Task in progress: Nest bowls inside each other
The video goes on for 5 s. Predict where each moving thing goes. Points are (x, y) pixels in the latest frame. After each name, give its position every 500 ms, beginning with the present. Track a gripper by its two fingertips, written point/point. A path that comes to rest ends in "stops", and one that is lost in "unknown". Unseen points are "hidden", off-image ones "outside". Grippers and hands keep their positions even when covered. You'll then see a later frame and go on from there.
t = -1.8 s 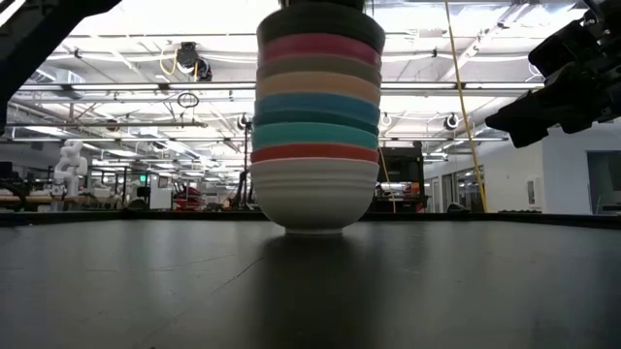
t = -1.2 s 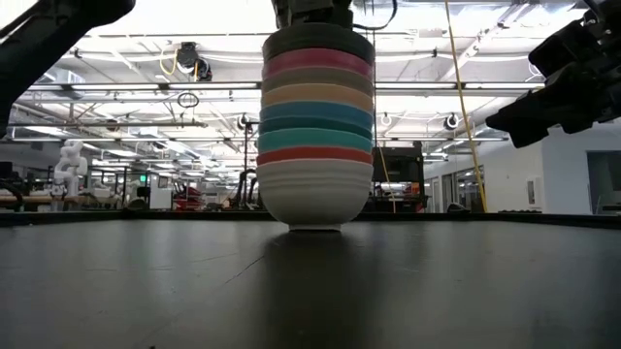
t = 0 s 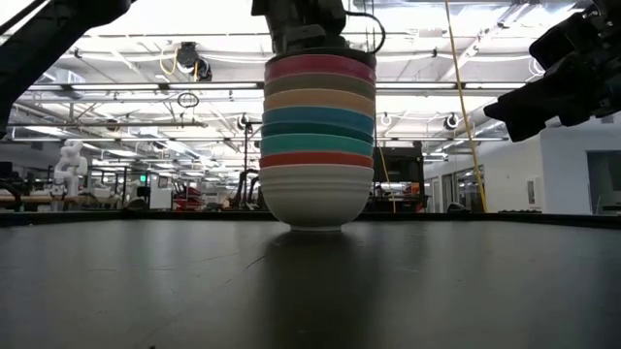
white ribbed bowl: (316, 197) (316, 197) (312, 197) (304, 196) stops
red-orange bowl: (316, 184) (316, 184) (312, 183) (304, 182) stops
turquoise bowl: (316, 169) (316, 168) (312, 165) (305, 164) stops
dark teal bowl: (317, 157) (317, 156) (313, 154) (306, 151) stops
blue bowl: (318, 142) (318, 142) (314, 139) (307, 136) stops
peach bowl: (319, 126) (319, 125) (315, 121) (308, 116) stops
olive-brown bowl: (319, 111) (319, 109) (316, 103) (309, 98) stops
pink bowl: (320, 94) (320, 92) (316, 85) (309, 80) stops
black bowl: (320, 87) (320, 84) (317, 73) (310, 64) stops
left gripper: (314, 103)/(316, 108) (316, 99)/(317, 104) (311, 93)/(313, 98) (307, 83)/(310, 90) (307, 69)/(310, 82) (307, 56)/(310, 73) (323, 36)/(323, 52) (340, 41)/(337, 54) (342, 45)/(339, 57) (340, 43)/(337, 53) (335, 47)/(333, 56)
right gripper: (483, 111)/(514, 142) (483, 111)/(514, 142) (484, 113)/(514, 143) (484, 113)/(514, 143) (484, 113)/(514, 143) (484, 113)/(514, 143) (484, 114)/(514, 143) (485, 119)/(515, 146) (485, 127)/(515, 150) stops

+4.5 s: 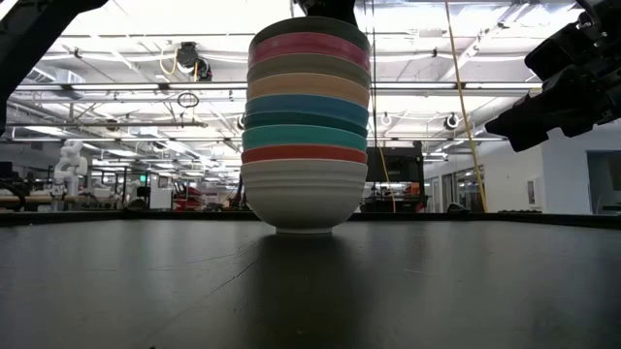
left gripper: (340, 43)/(337, 53) (335, 47)/(333, 56) (341, 49)/(338, 58) (347, 51)/(343, 59) (353, 53)/(348, 61) (324, 53)/(324, 62) (293, 51)/(297, 60) (260, 46)/(266, 53) (249, 52)/(257, 51) (269, 12)/(264, 10) (213, 91)/(215, 83)
right gripper: (485, 127)/(515, 150) (484, 126)/(515, 149) (484, 126)/(515, 149) (484, 126)/(515, 149) (484, 126)/(515, 149) (484, 127)/(515, 150) (484, 127)/(515, 151) (483, 122)/(515, 149) (480, 114)/(514, 145) (480, 115)/(514, 145) (479, 111)/(512, 143)

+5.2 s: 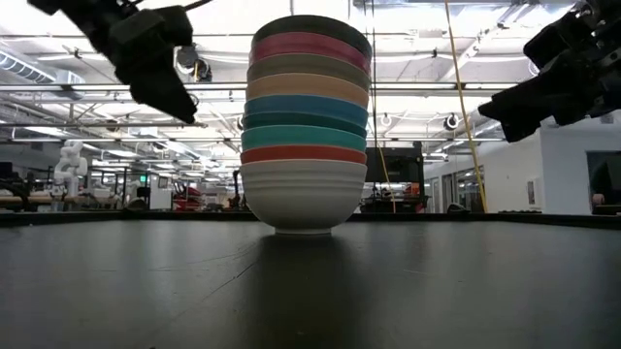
left gripper: (191, 123)/(196, 112) (184, 114)/(188, 105) (177, 105)/(179, 98) (170, 96)/(171, 91) (166, 124)/(148, 99) (164, 122)/(140, 94) (158, 121)/(140, 95) (149, 133)/(139, 105) (146, 118)/(140, 96) (135, 111)/(135, 88) (123, 105)/(127, 81)
right gripper: (478, 109)/(511, 142) (473, 103)/(506, 137) (467, 98)/(500, 133) (462, 93)/(495, 128) (454, 103)/(496, 134) (447, 105)/(497, 134) (448, 113)/(497, 138) (452, 131)/(497, 149) (458, 115)/(491, 142) (473, 106)/(493, 141) (487, 91)/(497, 133)

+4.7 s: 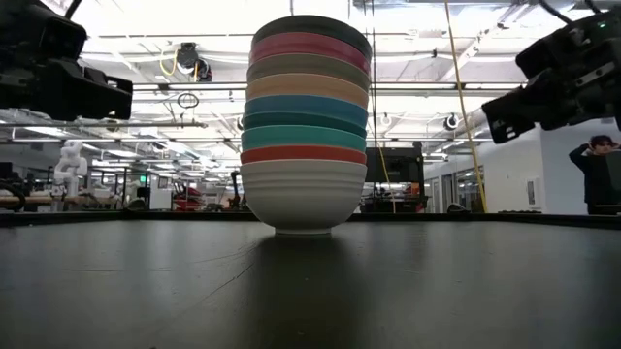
left gripper: (129, 113)/(132, 85) (120, 99)/(124, 78) (100, 74)/(110, 57) (110, 80)/(113, 62) (121, 86)/(116, 67) (129, 90)/(117, 71) (135, 91)/(117, 73) stops
right gripper: (481, 108)/(496, 142) (491, 80)/(498, 126) (495, 70)/(500, 119) stops

